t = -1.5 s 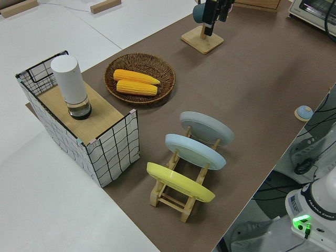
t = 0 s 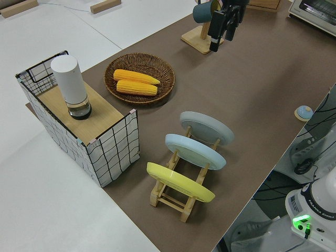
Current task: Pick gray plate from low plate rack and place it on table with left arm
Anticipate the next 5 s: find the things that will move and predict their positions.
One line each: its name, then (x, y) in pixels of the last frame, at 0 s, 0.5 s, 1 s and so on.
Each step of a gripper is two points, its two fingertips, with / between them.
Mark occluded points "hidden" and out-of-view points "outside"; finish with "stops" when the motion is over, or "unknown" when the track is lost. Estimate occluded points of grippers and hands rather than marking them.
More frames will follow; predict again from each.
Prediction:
gray plate: (207, 129) (207, 129) (207, 129) (207, 128) (207, 124) (208, 119) (215, 108) (232, 91) (240, 92) (241, 102) (238, 108)
black robot gripper: (213, 50)/(229, 39) (207, 79)/(222, 67) (201, 107)/(215, 95) (197, 125)/(209, 114) (199, 120)/(206, 113) (201, 114)/(205, 109) (207, 103)/(211, 98) (223, 91)/(227, 86) (232, 94)/(235, 90) (233, 102)/(238, 95) (226, 102)/(237, 89)

